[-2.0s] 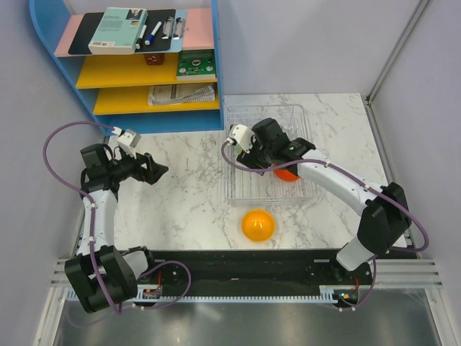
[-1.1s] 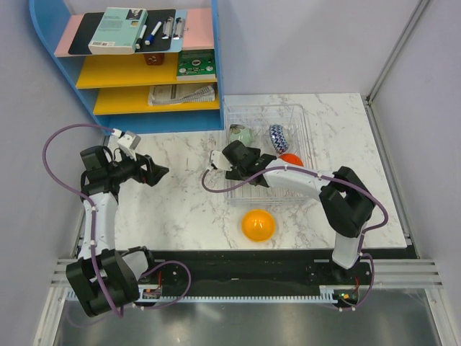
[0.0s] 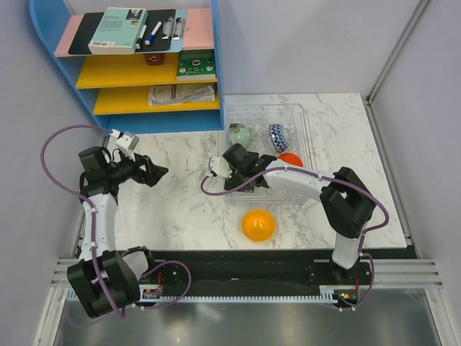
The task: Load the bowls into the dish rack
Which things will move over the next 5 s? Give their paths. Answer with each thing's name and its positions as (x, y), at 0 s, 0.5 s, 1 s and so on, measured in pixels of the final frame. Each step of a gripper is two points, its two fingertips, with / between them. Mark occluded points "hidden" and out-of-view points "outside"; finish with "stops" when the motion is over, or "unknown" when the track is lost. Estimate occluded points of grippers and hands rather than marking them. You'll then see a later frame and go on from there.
lime green bowl: hidden hidden (249, 169) (244, 168) (242, 168) (242, 168) (242, 167) (242, 166) (243, 165) (243, 163) (242, 161)
robot's left gripper: (150, 159)/(167, 169) (149, 159)/(167, 168) (150, 159)/(167, 169) (150, 159)/(167, 169) (152, 159)/(168, 170) (187, 172)/(196, 193) (227, 197)/(228, 219) (245, 202)/(244, 221) (251, 208)/(251, 225) (254, 209)/(255, 225) (250, 212)/(250, 218)
robot's right gripper: (247, 182)/(250, 160) (249, 173)/(254, 149) (265, 163)/(273, 140) (263, 170)/(270, 148) (256, 163)/(263, 142) (277, 128)/(296, 108) (294, 128)/(318, 111) (292, 129)/(316, 112) (290, 129)/(314, 112) (288, 132)/(311, 114) (288, 135)/(310, 117)

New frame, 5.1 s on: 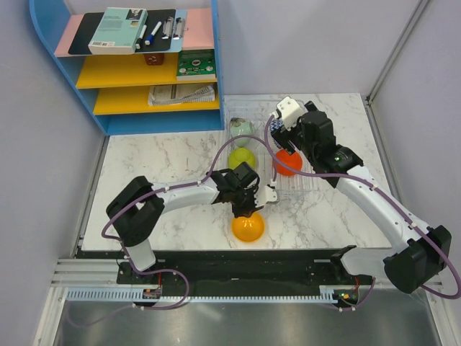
orange-yellow bowl: (248, 226) (245, 228) (224, 180) (224, 164) (227, 157) (231, 157) (234, 156) (233, 156) (233, 153) (234, 153) (250, 152)
robot's left gripper: (250, 214)/(250, 216) (249, 215)/(249, 215) (224, 165)/(224, 165) (221, 149)/(221, 149) (226, 143)/(226, 143) (230, 142)/(230, 142) (232, 142)/(232, 142) (232, 141)/(232, 141) (232, 138)/(232, 138) (230, 135)/(233, 140) (199, 115)/(217, 133)
robot's right gripper: (288, 135)/(310, 117) (287, 134)/(311, 117) (279, 126)/(304, 112) (249, 148)/(257, 143) (247, 149)/(248, 147) (240, 156)/(241, 155) (239, 160)/(239, 159) (243, 157)/(241, 157) (245, 154)/(243, 154) (245, 153)/(243, 154) (253, 152)/(256, 151)

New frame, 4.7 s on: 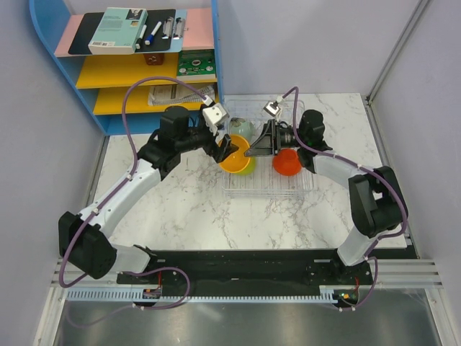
orange-yellow bowl: (235, 154) (258, 151) (275, 153) (274, 159) (268, 165) (266, 168) (264, 170) (266, 173) (265, 180) (264, 184) (264, 184)
robot's left gripper: (223, 126)/(238, 146) (192, 119)/(210, 136) (190, 152)/(204, 166) (188, 153)/(201, 168) (187, 152)/(200, 167) (186, 153)/(200, 168) (186, 153)/(199, 167) (184, 152)/(198, 167) (183, 151)/(197, 166) (183, 151)/(197, 166) (177, 145)/(192, 162)
robot's right gripper: (245, 154)/(244, 154) (258, 150)/(265, 146) (276, 161)/(287, 148) (271, 168)/(277, 151) (269, 172)/(272, 154) (270, 176)/(270, 158) (269, 177)/(269, 158) (271, 182)/(270, 161) (272, 186)/(270, 164) (266, 171)/(269, 146) (300, 130)/(325, 108)

